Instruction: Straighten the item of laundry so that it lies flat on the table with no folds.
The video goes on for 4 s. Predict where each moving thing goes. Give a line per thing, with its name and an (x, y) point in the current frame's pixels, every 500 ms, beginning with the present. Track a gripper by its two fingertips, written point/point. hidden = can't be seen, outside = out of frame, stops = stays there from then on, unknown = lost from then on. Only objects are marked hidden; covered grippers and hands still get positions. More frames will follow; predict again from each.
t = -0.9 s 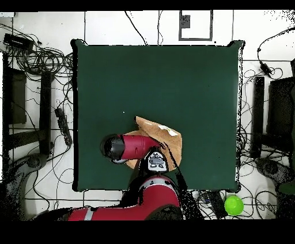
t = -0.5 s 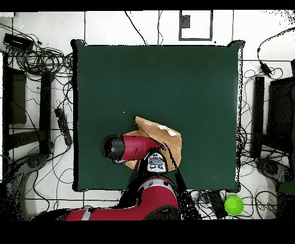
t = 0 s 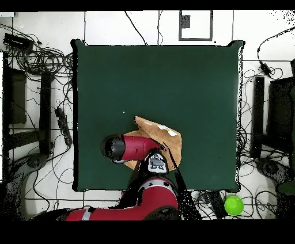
tan towel with white label: (152, 146) (152, 146) (151, 146) (151, 146) (144, 146) (132, 145) (123, 146) (118, 147) (118, 147)
gripper: (124, 147)/(124, 147) (124, 147)/(124, 147) (123, 147)/(123, 147) (123, 147)/(123, 147) (117, 146)/(117, 146) (98, 148)/(98, 148) (84, 152)/(84, 152) (84, 152)/(84, 152) (76, 150)/(85, 152)

